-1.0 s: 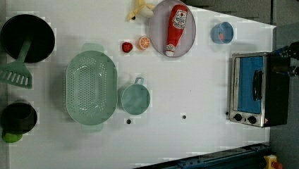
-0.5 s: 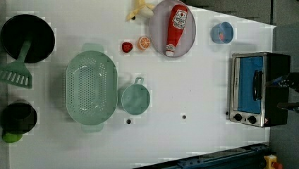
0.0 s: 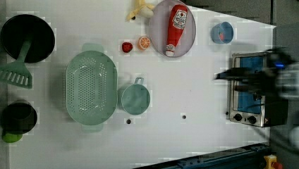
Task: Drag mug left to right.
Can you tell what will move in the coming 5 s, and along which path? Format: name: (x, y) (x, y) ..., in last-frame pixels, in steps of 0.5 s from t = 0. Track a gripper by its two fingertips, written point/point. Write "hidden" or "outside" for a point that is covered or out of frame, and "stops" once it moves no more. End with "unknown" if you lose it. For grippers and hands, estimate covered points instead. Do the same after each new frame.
green mug: (135, 99) (135, 99) (135, 99) (136, 99) (137, 99) (144, 101) (155, 99) (166, 95) (177, 91) (185, 91) (193, 91)
black robot gripper: (235, 88)/(215, 78) (163, 103)/(160, 101) (152, 102)/(146, 100) (147, 104)/(139, 105) (146, 104)/(143, 104) (154, 100)/(151, 99) (163, 96)/(160, 96) (173, 94)/(170, 94) (183, 92)/(179, 91) (190, 92)/(187, 92) (197, 92)/(195, 92)

